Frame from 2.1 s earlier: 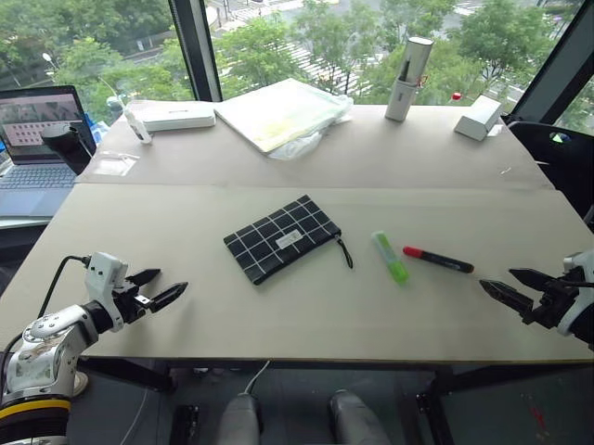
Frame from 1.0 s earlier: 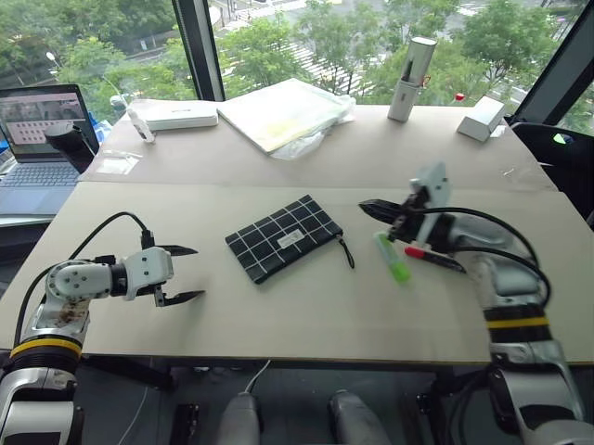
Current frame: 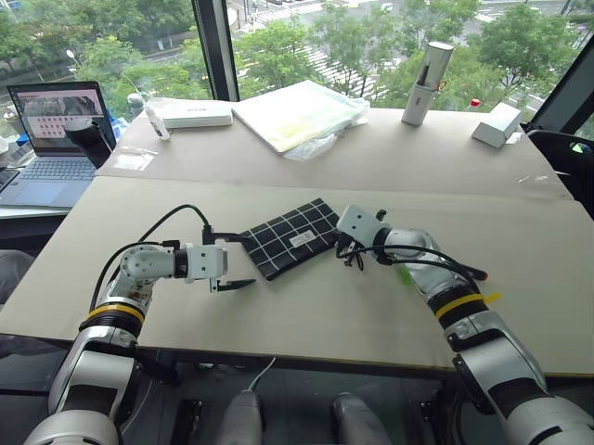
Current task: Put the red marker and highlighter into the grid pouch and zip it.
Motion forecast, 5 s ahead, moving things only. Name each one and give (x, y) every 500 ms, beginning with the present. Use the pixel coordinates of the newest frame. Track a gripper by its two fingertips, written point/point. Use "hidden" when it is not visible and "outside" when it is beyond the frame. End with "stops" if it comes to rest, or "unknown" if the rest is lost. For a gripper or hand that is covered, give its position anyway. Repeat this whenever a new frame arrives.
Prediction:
black grid pouch: (294, 238) (294, 238) (294, 238) (294, 238) (294, 238) (294, 238) (294, 238) (293, 236) (286, 229) (281, 224) (288, 225)
left gripper: (252, 239)/(256, 280) (274, 234)/(275, 273) (290, 231)/(288, 268) (292, 231)/(290, 269) (289, 233)/(289, 271) (290, 240)/(293, 274) (298, 255)/(299, 273) (298, 262)/(298, 266) (288, 251)/(287, 256) (278, 242)/(277, 247) (286, 243)/(285, 248)
right gripper: (327, 243)/(332, 229) (326, 243)/(332, 229) (326, 243)/(331, 229) (326, 243)/(331, 229) (326, 244)/(331, 230) (326, 244)/(332, 230) (327, 243)/(332, 230) (336, 218)/(343, 206) (351, 198)/(362, 189) (347, 231)/(359, 221) (328, 240)/(340, 233)

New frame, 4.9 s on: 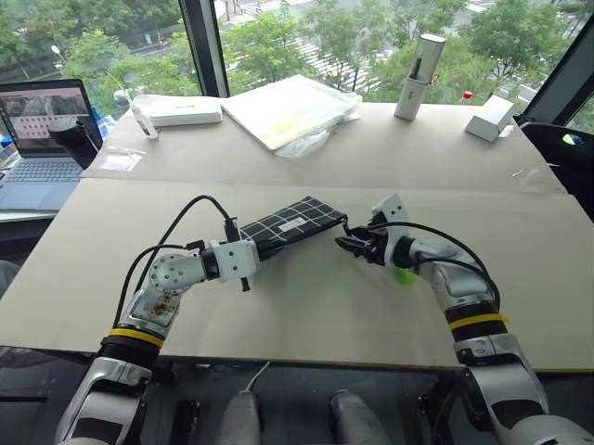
black grid pouch: (288, 224) (289, 225) (294, 228) (301, 232) (294, 234) (288, 235) (287, 236) (289, 236) (290, 236) (292, 238) (294, 240)
red-capped black marker: hidden (445, 263) hidden hidden (445, 263) (446, 263) (437, 260) (404, 249) (372, 238) (356, 240) (344, 242)
left gripper: (285, 243)/(284, 248) (289, 244)/(288, 248) (293, 243)/(292, 248) (295, 241)/(294, 245) (281, 233)/(281, 238) (275, 235)/(275, 239) (273, 236)/(273, 240) (275, 237)/(275, 242) (276, 238)/(276, 243) (279, 242)/(279, 246) (283, 247)/(283, 251)
right gripper: (334, 239)/(348, 231) (313, 242)/(319, 238) (319, 253)/(322, 246) (367, 255)/(371, 243) (426, 250)/(434, 240) (435, 258)/(444, 249) (427, 264)/(432, 255) (395, 254)/(399, 244) (363, 245)/(365, 234) (345, 246)/(346, 235) (329, 248)/(329, 237)

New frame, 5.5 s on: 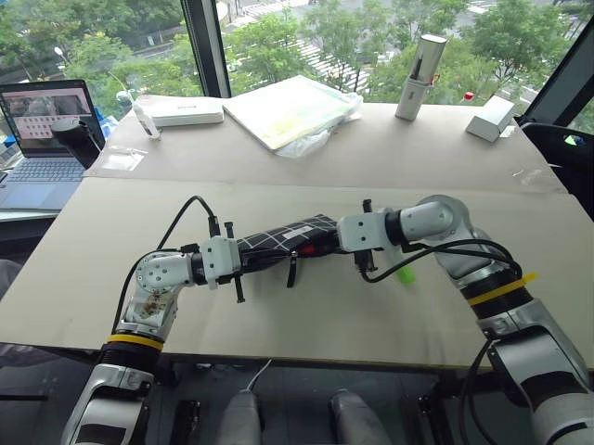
green highlighter: (397, 259) (397, 259) (397, 259) (398, 259) (399, 259) (400, 259) (382, 219) (354, 238) (338, 241) (320, 247) hidden
right gripper: (313, 250)/(312, 240) (331, 245)/(333, 232) (362, 238)/(367, 221) (383, 241)/(392, 226) (388, 252)/(399, 241) (392, 261)/(405, 252) (372, 229)/(380, 210) (348, 247)/(351, 228) (326, 249)/(326, 233) (314, 261)/(313, 243) (339, 275)/(340, 253)

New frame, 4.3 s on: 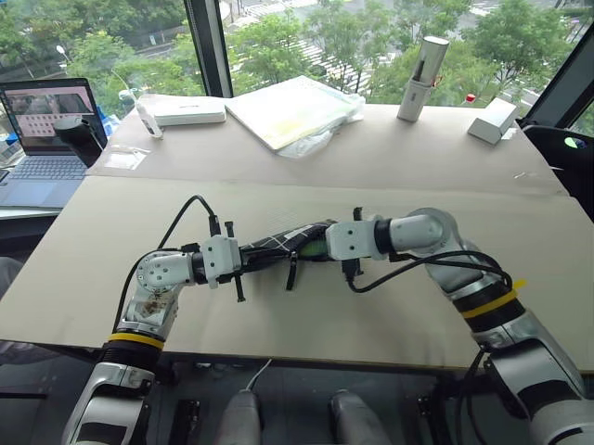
black grid pouch: (299, 244) (300, 244) (300, 244) (301, 244) (303, 245) (304, 245) (304, 244) (303, 242) (303, 240) (336, 248) (342, 266)
left gripper: (287, 251)/(287, 256) (287, 252)/(287, 257) (288, 253)/(288, 257) (288, 253)/(288, 258) (289, 254)/(289, 259) (291, 255)/(291, 260) (292, 255)/(291, 260) (292, 253)/(291, 258) (291, 250)/(290, 255) (316, 249)/(315, 254) (323, 232)/(322, 273)
right gripper: (303, 255)/(303, 239) (329, 270)/(330, 249) (354, 284)/(357, 259) (318, 294)/(327, 273) (301, 282)/(307, 272) (300, 273)/(305, 269) (340, 259)/(344, 256) (362, 252)/(366, 249) (392, 263)/(399, 255) (426, 281)/(435, 267) (418, 279)/(430, 266)

